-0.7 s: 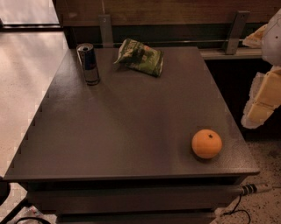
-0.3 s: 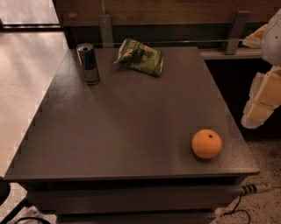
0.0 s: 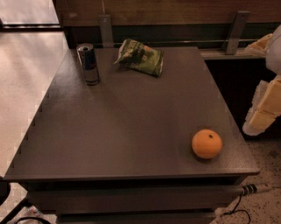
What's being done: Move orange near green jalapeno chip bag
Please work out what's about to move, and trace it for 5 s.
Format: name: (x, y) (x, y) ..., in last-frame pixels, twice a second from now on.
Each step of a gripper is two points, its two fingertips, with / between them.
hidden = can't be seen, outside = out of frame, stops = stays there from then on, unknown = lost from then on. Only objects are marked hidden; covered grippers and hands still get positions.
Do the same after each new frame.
orange: (207, 144) (207, 144) (207, 144) (207, 144) (207, 144) (207, 144) (207, 144) (207, 142) (206, 142) (207, 137) (212, 122)
robot gripper: (245, 50)/(248, 131) (254, 74)/(253, 152) (252, 93)/(246, 169) (242, 102)/(233, 173) (231, 108)/(222, 174) (221, 112)/(212, 172) (211, 117)/(202, 171) (203, 126)/(198, 156) (201, 128)/(196, 155) (202, 123)/(197, 150) (207, 109)/(202, 133)

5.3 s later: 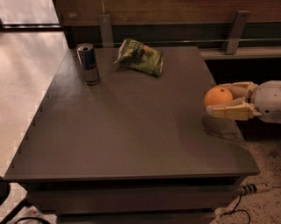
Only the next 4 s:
orange: (219, 100) (226, 77) (229, 63) (217, 57) (204, 54) (192, 55) (181, 61) (177, 64) (176, 64)
robot gripper: (216, 88)/(208, 110) (224, 67)/(215, 86) (227, 53)/(217, 72) (215, 48)/(205, 66) (203, 45)/(194, 62) (192, 46)/(183, 62) (181, 53)/(173, 69) (177, 56)/(169, 72) (176, 56)/(168, 72)

